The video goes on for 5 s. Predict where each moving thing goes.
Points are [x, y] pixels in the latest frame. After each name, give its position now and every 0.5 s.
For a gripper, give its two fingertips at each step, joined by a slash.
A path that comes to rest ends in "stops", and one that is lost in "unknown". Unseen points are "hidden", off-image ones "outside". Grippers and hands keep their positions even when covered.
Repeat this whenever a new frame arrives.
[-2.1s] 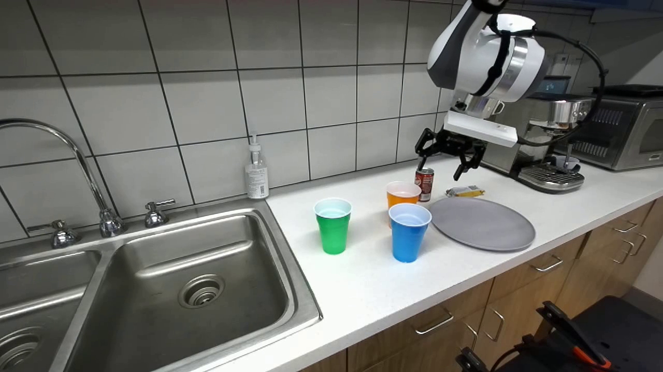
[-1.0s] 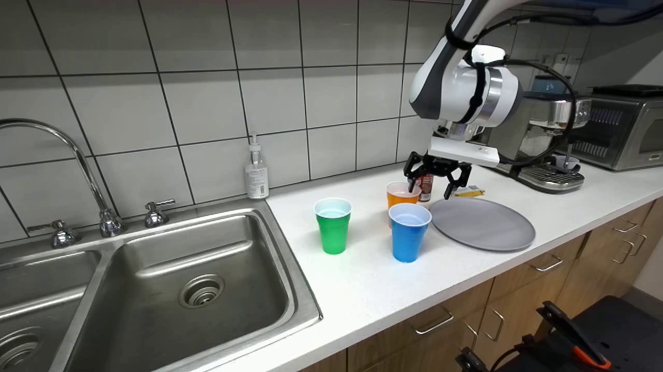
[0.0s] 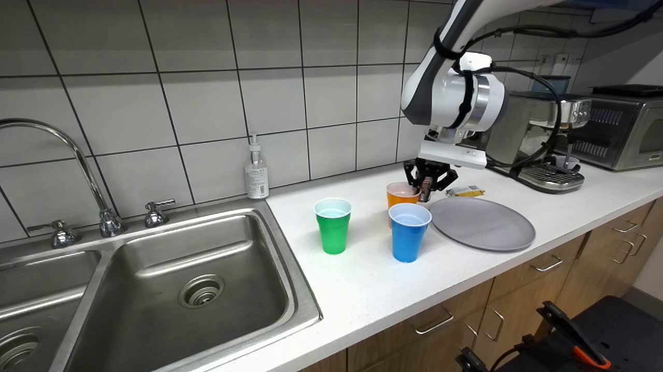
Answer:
orange plastic cup: [402, 205] [404, 201] [409, 188] [424, 172] [449, 168] [467, 169] [483, 176] [491, 186] [494, 190] [497, 193] [499, 195]
gripper: [425, 200]/[415, 199] [419, 199]/[418, 198] [422, 182]/[420, 182] [442, 169]/[441, 168] [467, 166]/[465, 165] [486, 166]/[484, 165] [504, 172]/[502, 171] [511, 182]/[509, 181] [514, 186]/[512, 186] [515, 189]/[513, 188] [523, 189]/[502, 183]

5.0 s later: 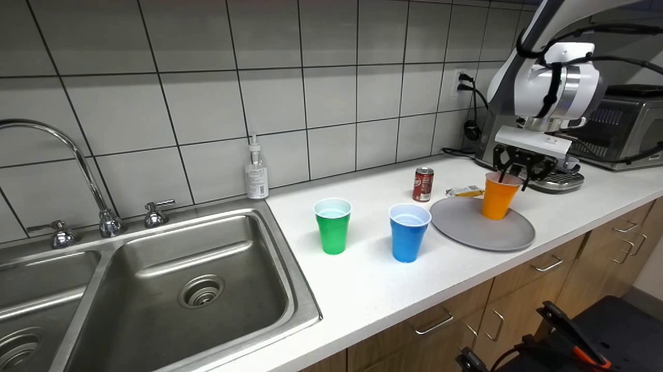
gripper: [523, 189]/[502, 183] [526, 176]/[492, 166] [517, 166]/[482, 157] [502, 167]/[467, 159] [492, 175]/[457, 169] [484, 182]/[449, 178] [472, 192]/[439, 190] [463, 202]/[430, 201] [458, 207]/[426, 208] [455, 212]/[423, 213] [454, 219]/[422, 221]

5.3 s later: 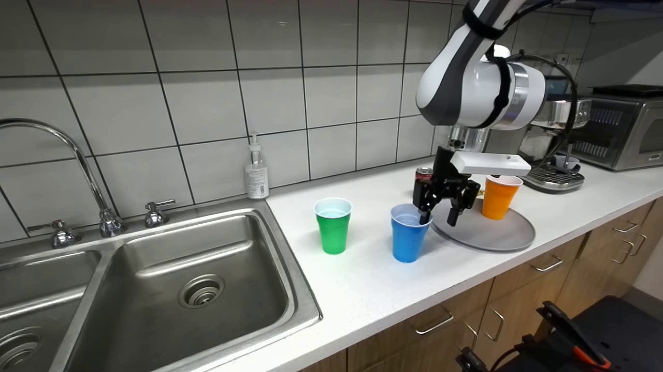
blue plastic cup: [408, 231] [416, 235] [416, 231] [417, 223] [433, 213] [448, 203] [462, 197] [476, 196] [489, 194] [494, 201] [499, 208]
gripper: [450, 224]/[425, 225] [440, 227]/[433, 228] [435, 224]/[434, 224] [436, 213]/[434, 213] [453, 204]/[451, 203] [469, 195]/[467, 195] [484, 191]/[482, 190] [501, 191]/[498, 190] [511, 190]/[509, 189] [521, 195]/[518, 194] [521, 202]/[519, 202]

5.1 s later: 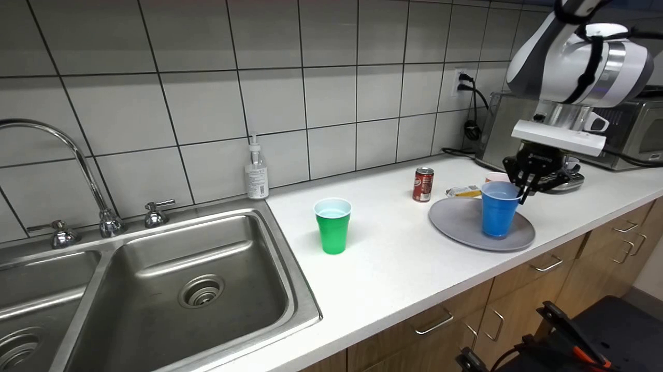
gripper: [521, 203]/[519, 202] [522, 207]/[520, 207] [527, 211]/[515, 207] [539, 211]/[503, 200] [533, 197]/[493, 185] [513, 188]/[474, 177] [484, 184]/[447, 175] [459, 185]/[423, 178] [452, 188]/[416, 181] [452, 188]/[416, 181] [445, 181]/[410, 175]

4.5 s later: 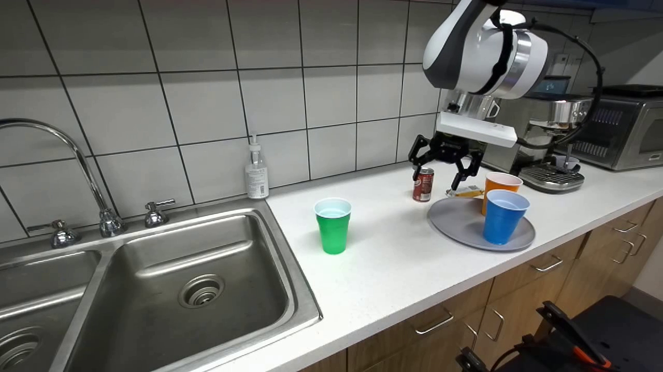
gripper: [452, 188]/[416, 180] [444, 181]/[409, 174] [427, 180]/[393, 175] [408, 181]/[375, 176] [397, 183]/[365, 178] [391, 185]/[359, 181] [387, 190]/[354, 187] [385, 194]/[353, 192] [385, 194]/[353, 192] [384, 194]/[352, 192] [378, 197]/[347, 196]

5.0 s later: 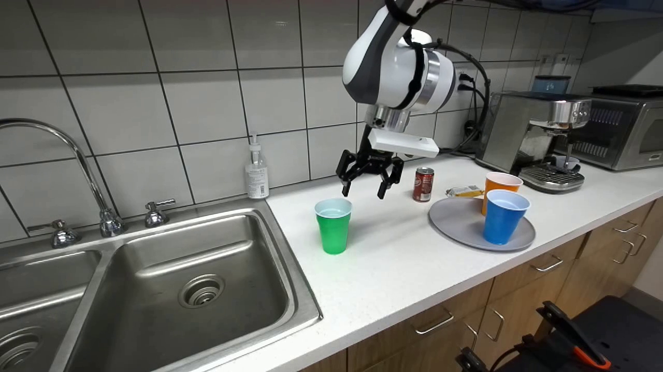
green plastic cup: [333, 225] [333, 225] [333, 225] [333, 225] [335, 225] [336, 224] [340, 201] [360, 184] [396, 181] [417, 177] [429, 177]
gripper: [378, 197]/[347, 196] [372, 198]/[341, 199] [371, 206]/[340, 208] [367, 213]/[342, 216] [357, 217]/[350, 217] [350, 216]/[349, 216] [346, 196]/[345, 196] [373, 175]/[372, 175] [409, 172]/[408, 172] [430, 169]/[429, 169] [438, 167]/[438, 168]

